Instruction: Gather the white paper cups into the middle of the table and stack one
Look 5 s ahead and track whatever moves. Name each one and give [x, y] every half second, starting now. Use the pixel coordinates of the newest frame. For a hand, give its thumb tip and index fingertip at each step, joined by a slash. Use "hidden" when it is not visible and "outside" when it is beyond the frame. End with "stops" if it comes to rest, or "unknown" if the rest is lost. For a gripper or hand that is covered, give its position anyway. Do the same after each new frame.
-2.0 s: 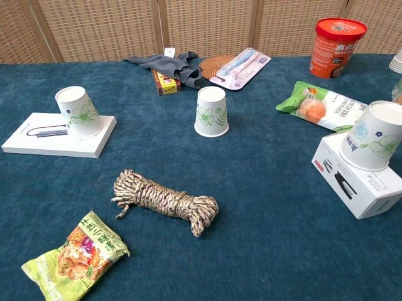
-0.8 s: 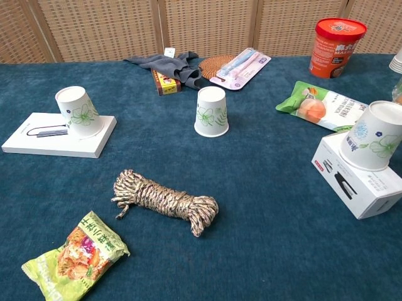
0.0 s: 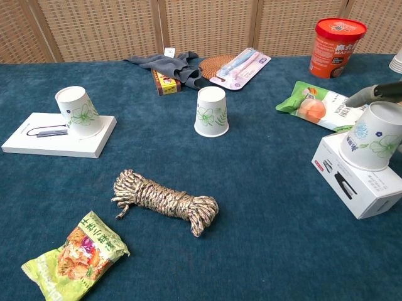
white floral paper cup: [374, 136] [373, 137] [363, 128] [329, 120] [292, 116] [272, 122] [254, 138] [242, 143] [245, 155] [244, 161] [243, 162]
right robot hand: [398, 148]/[346, 104] [380, 144]/[347, 129] [368, 135]/[336, 122] [334, 127]/[304, 116] [296, 121]/[270, 113] [275, 127]/[252, 120] [257, 144]/[234, 137] [244, 148]/[223, 140] [251, 161]/[224, 147] [259, 165]/[226, 146] [253, 162]/[227, 150]

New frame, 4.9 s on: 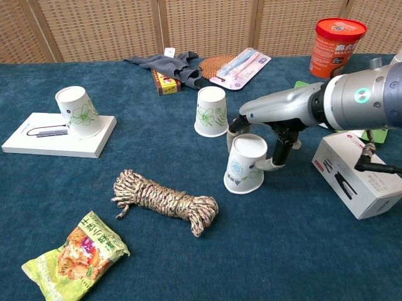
white floral paper cup: [246, 164] [235, 156] [223, 150] [210, 144] [206, 142] [202, 142] stops
right robot hand: [256, 164]/[230, 152] [244, 156]/[220, 143] [231, 150]/[208, 135] [216, 144]/[195, 129] [210, 141]/[189, 127] [205, 140]/[185, 126] [206, 136]/[185, 123] [209, 135]/[185, 120] [212, 128]/[185, 111] [220, 111]/[190, 87] [247, 84]/[215, 51]

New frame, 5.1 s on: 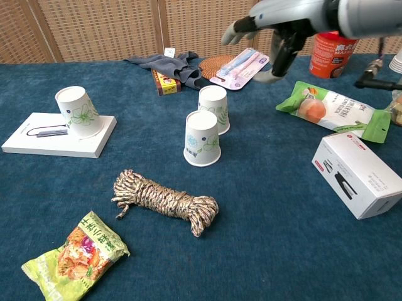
white floral paper cup: [80, 113] [80, 113] [80, 113] [80, 113] [80, 113] [80, 113] [80, 113] [80, 113] [78, 114] [74, 113] [90, 88]
right robot hand: [254, 77]/[223, 43] [290, 57]/[258, 19] [338, 43]/[317, 0] [384, 47]/[367, 0] outside outside outside outside outside outside outside
left robot hand: outside outside outside outside outside [0, 89]/[22, 52] [41, 104]/[71, 68] [70, 113]/[96, 80] [77, 113]/[97, 92] [78, 108]/[88, 102] [94, 81]/[104, 76]

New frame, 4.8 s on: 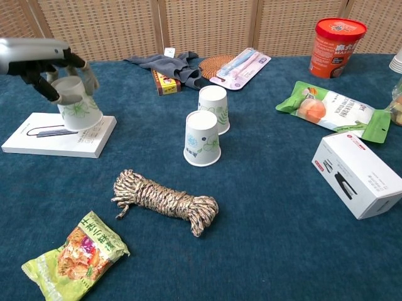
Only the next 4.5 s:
white floral paper cup: [77, 104] [111, 63] [159, 69] [195, 75] [206, 83] [209, 85] stops
left robot hand: [82, 98]/[90, 93] [114, 55]/[123, 49] [164, 61]/[173, 55] [202, 68]/[211, 63] [214, 76]/[222, 72] [214, 82]/[233, 68] [206, 74]/[235, 41] [137, 41]/[171, 10] outside outside

